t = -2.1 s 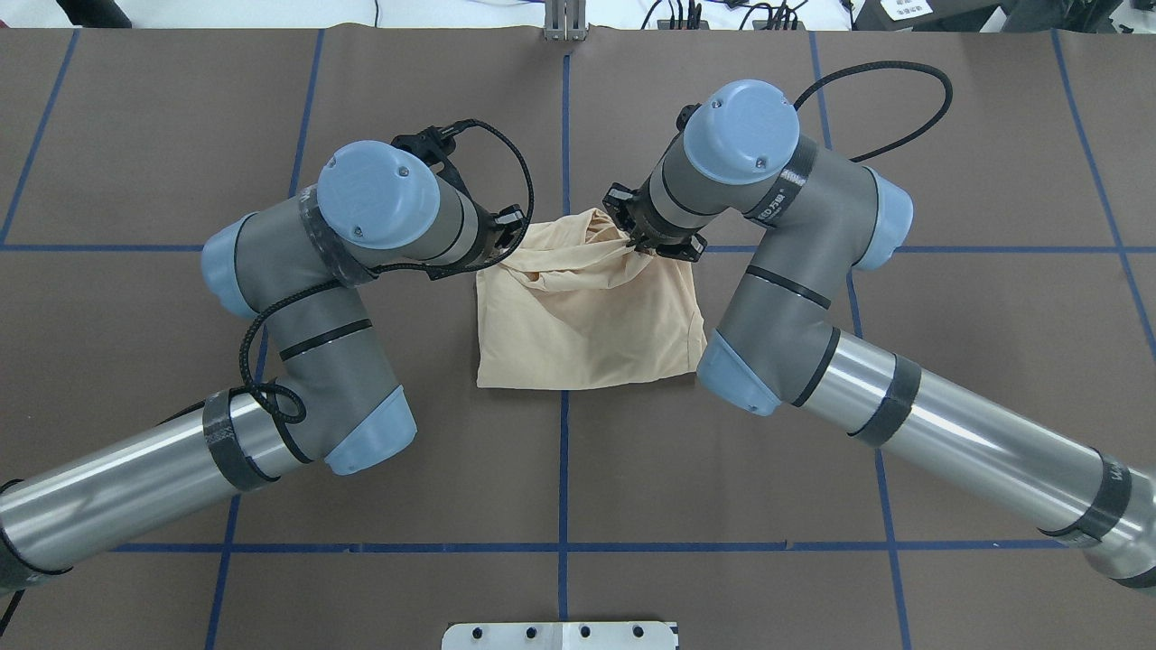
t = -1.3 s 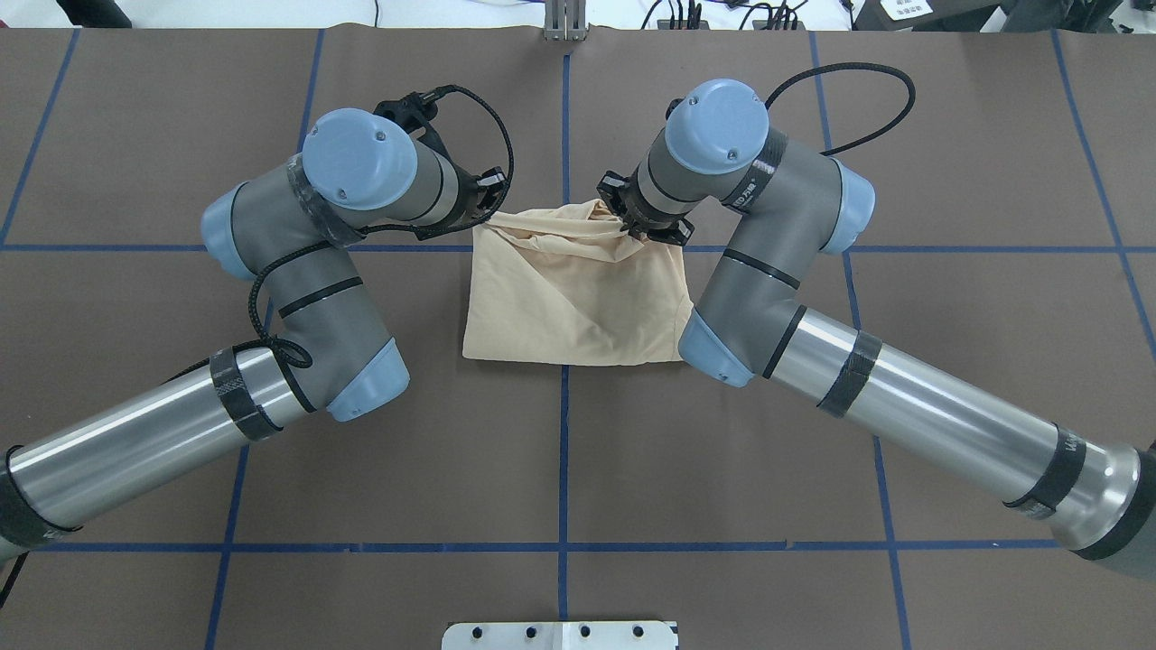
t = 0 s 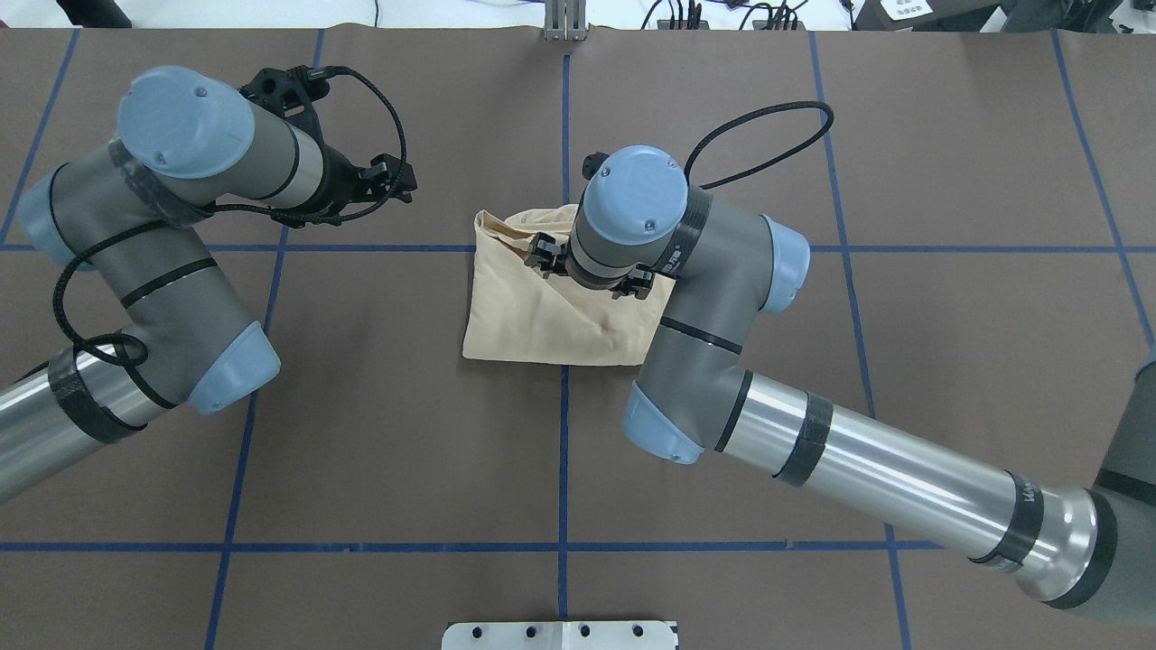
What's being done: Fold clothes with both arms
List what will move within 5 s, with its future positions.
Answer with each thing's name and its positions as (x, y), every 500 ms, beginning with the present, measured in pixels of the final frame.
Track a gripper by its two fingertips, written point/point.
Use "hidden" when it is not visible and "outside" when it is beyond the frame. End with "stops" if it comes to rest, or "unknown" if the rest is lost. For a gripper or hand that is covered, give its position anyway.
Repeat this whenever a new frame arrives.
robot's left gripper: (342, 216)/(406, 195) (328, 220)/(392, 201) (325, 222)/(389, 202) (318, 211)/(383, 191) (239, 190)/(308, 183) (26, 142)/(98, 161) outside outside outside outside outside
robot's right gripper: (551, 270)/(614, 289) (549, 262)/(612, 263) (560, 197)/(620, 196) (563, 156)/(623, 154) (667, 129)/(733, 121) (879, 130)/(946, 115) (1107, 153)/outside outside outside outside outside

